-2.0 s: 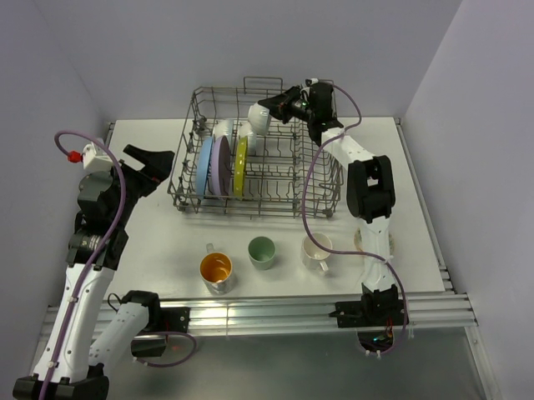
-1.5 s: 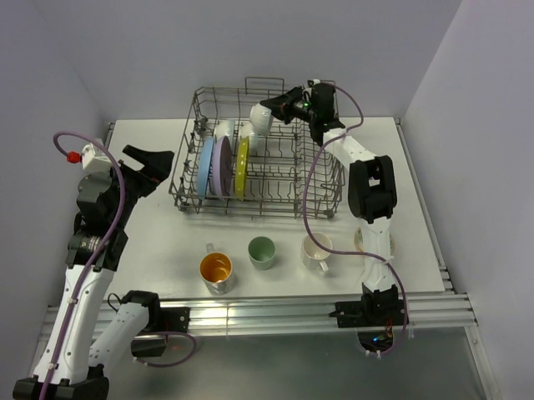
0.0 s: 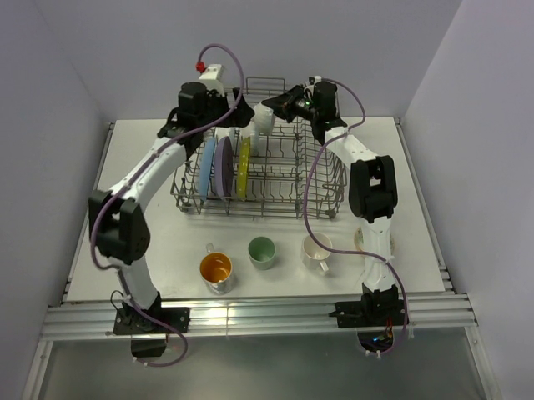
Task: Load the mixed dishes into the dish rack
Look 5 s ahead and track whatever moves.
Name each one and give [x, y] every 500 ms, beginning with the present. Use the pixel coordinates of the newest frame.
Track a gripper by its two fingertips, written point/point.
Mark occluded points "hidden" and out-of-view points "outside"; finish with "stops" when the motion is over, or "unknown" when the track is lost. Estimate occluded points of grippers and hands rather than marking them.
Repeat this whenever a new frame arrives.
small white bowl: [264, 119] [265, 120] [267, 119] [268, 116] [269, 115] [271, 115] [272, 118] [272, 121] [275, 121] [276, 121] [268, 112]
robot's left gripper: [229, 110]/[254, 112] [257, 113]/[279, 117] [255, 106]/[278, 110] [256, 113]/[279, 119] [259, 115]/[280, 122] [261, 114]/[280, 120] [262, 118]/[281, 122] [254, 115]/[273, 117] [261, 115]/[262, 115] [261, 116]/[263, 116] [255, 110]/[257, 109]
robot's right gripper: [262, 103]/[263, 104] [264, 105]/[264, 106] [265, 103]/[266, 104] [269, 99]/[269, 101] [269, 99]/[269, 100] [270, 99]/[270, 100] [269, 94]/[270, 105] [271, 97]/[273, 109] [274, 91]/[277, 103] [274, 84]/[277, 93] [278, 101]/[284, 93]

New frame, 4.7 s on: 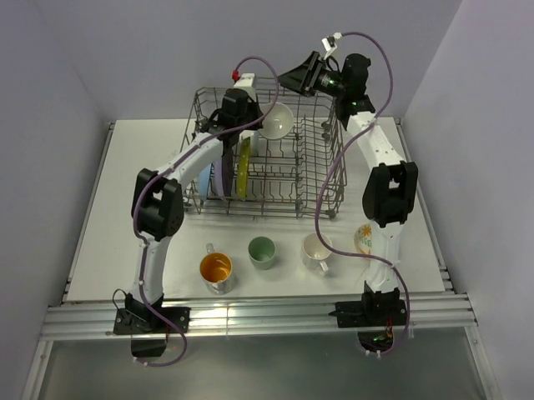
small white bowl: [275, 121] [267, 108] [265, 106] [267, 112] [269, 114] [272, 114] [284, 106] [281, 107] [276, 120] [275, 124] [273, 126]
robot's left gripper: [261, 116]/[262, 116] [252, 105]/[253, 104] [253, 110]/[255, 109] [255, 116]/[256, 116] [254, 115]/[256, 114] [252, 113]/[263, 110] [230, 91]/[249, 84] [196, 83]/[216, 75] [177, 112]/[197, 102] [169, 113]/[188, 102] [170, 116]/[189, 104]
robot's right gripper: [276, 79]/[280, 84] [280, 117]/[285, 103] [273, 141]/[267, 122] [265, 145]/[258, 128] [266, 137]/[264, 129] [265, 140]/[264, 136] [264, 129]/[264, 125] [275, 104]/[276, 104] [266, 103]/[267, 105] [271, 108]/[272, 111] [269, 108]/[270, 111]

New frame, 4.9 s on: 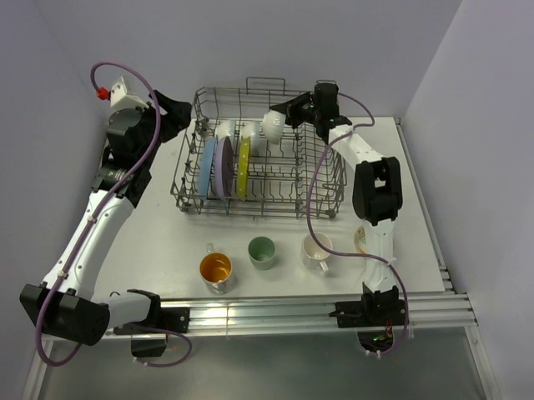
robot's right gripper: [270, 109]/[270, 112] [266, 104]/[267, 107] [269, 104]/[270, 107] [270, 107]/[270, 110] [270, 108]/[270, 111] [270, 108]/[271, 112] [271, 109]/[271, 111] [273, 109]/[274, 112] [274, 108]/[275, 115] [274, 107]/[277, 120] [275, 107]/[279, 123]

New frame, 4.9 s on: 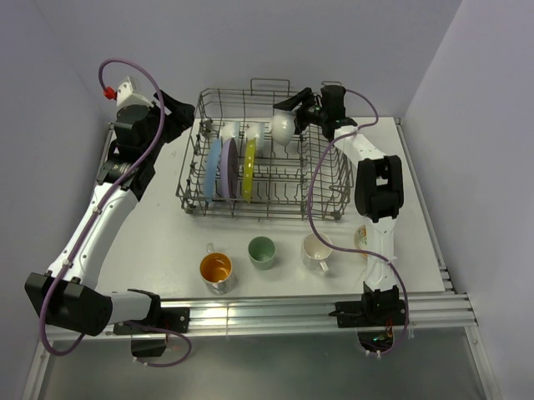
small white bowl: [282, 129] [284, 134] [282, 140] stops
robot's left gripper: [174, 119]/[192, 106] [174, 119]/[192, 106] [174, 119]/[192, 106] [173, 119]/[191, 106] [165, 122]/[184, 109] [141, 138]/[164, 123] [151, 166]/[174, 158] [156, 176]/[178, 168] [154, 162]/[177, 150] [157, 157]/[178, 145] [161, 149]/[180, 136]
robot's right gripper: [275, 107]/[279, 123] [275, 107]/[283, 128] [277, 111]/[287, 131] [282, 105]/[296, 122] [270, 113]/[287, 116] [272, 135]/[278, 108] [289, 176]/[287, 141] [328, 144]/[348, 118] [379, 145]/[407, 132] [386, 188]/[411, 171] [383, 218]/[400, 196]

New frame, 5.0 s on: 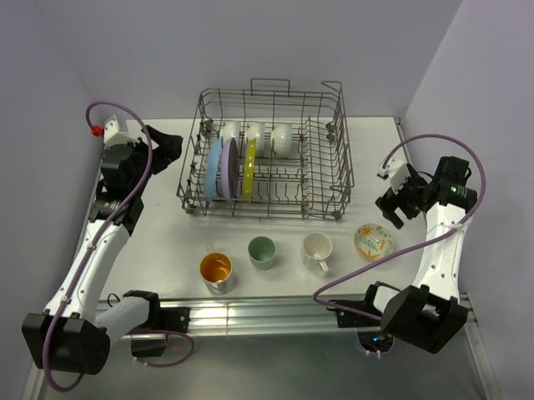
robot's left gripper: [160, 150]/[180, 137] [162, 148]/[180, 134] [164, 165]/[181, 153] [165, 166]/[182, 154] [165, 166]/[182, 154] [164, 166]/[181, 155] [165, 174]/[182, 163] [168, 175]/[185, 164] [168, 175]/[185, 164] [167, 172]/[184, 161] [166, 172]/[183, 160]
robot's right gripper: [384, 215]/[402, 193] [378, 243]/[387, 216] [380, 250]/[387, 222] [377, 259]/[385, 232] [379, 262]/[387, 235] [379, 274]/[386, 248] [365, 269]/[371, 248] [364, 261]/[370, 244] [363, 258]/[367, 245] [364, 257]/[365, 254] [368, 252]/[368, 252]

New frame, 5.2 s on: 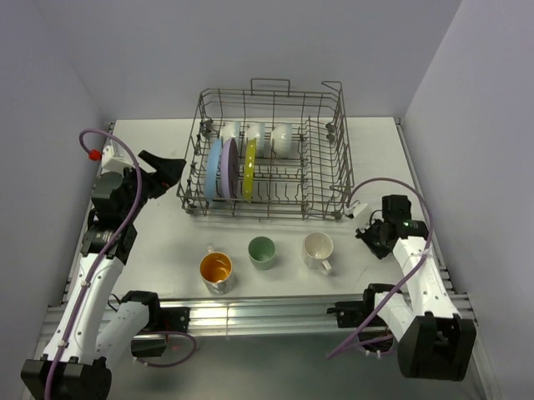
floral patterned bowl: hidden hidden hidden [286, 87] [251, 85] [223, 95] [217, 109] [213, 119] [210, 118] [212, 118] [216, 121]
robot's left gripper: [166, 172]/[183, 160] [167, 169]/[184, 158] [167, 164]/[184, 153] [165, 153]/[183, 144] [162, 147]/[180, 136] [164, 148]/[182, 136] [166, 148]/[184, 136] [166, 150]/[184, 139] [170, 154]/[186, 142] [170, 149]/[186, 137] [170, 149]/[185, 135]
robot's right gripper: [373, 250]/[373, 250] [393, 225]/[393, 225] [401, 150]/[401, 150] [316, 95]/[317, 95] [246, 79]/[246, 79] [218, 87]/[218, 87] [211, 105]/[211, 106] [209, 113]/[210, 114] [204, 110]/[204, 110] [208, 110]/[208, 110] [213, 113]/[213, 113]

